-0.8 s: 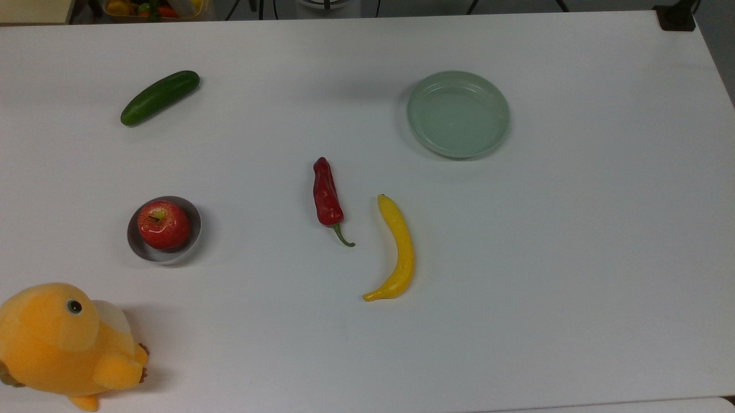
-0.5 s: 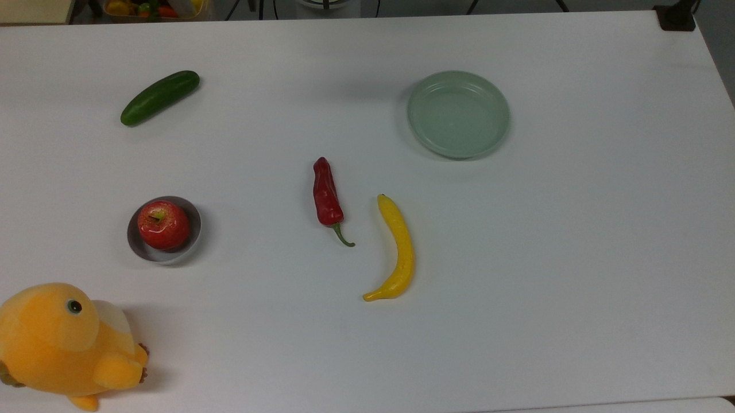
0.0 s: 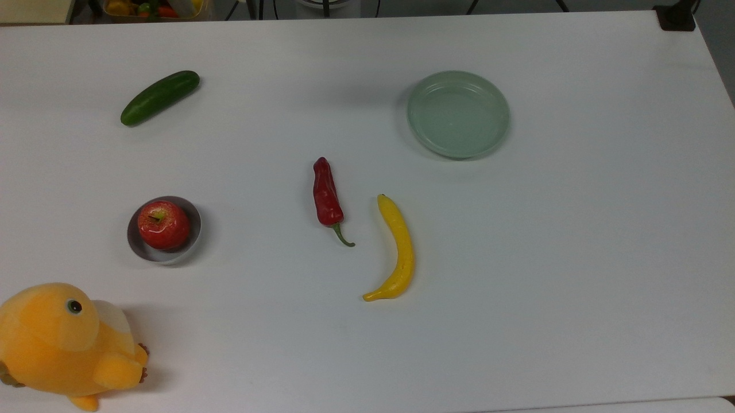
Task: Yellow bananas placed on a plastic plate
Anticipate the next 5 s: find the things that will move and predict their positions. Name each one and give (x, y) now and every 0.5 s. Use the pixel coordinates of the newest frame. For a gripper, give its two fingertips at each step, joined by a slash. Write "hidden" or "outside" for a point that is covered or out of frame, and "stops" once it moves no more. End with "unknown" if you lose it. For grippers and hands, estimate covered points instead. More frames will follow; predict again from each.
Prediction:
yellow banana: (401, 251) (401, 251) (401, 251) (401, 251) (401, 251) (398, 251) (404, 218) (426, 146) (444, 98) (456, 95) (459, 110)
black two-finger gripper: outside outside (346, 215)/(410, 213) (361, 238)/(419, 235) (370, 245)/(419, 243) (382, 248)/(412, 246) (398, 216)/(417, 216) (418, 143)/(439, 143) (438, 94)/(457, 93) (449, 93)/(468, 90) (451, 100)/(482, 96)

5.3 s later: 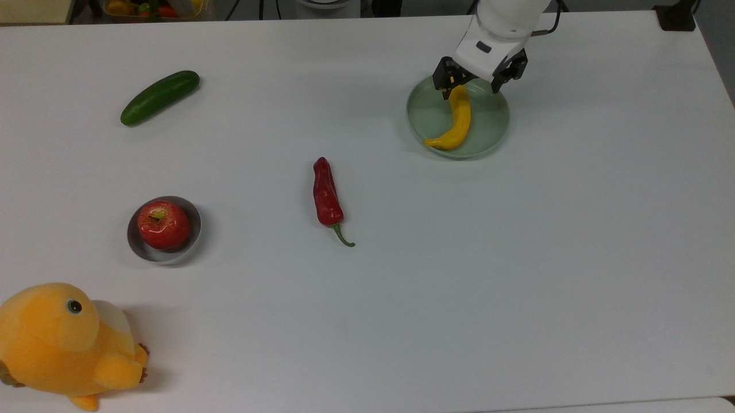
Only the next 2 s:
black two-finger gripper: (446, 98)/(495, 92) (429, 58)/(486, 57) outside outside outside

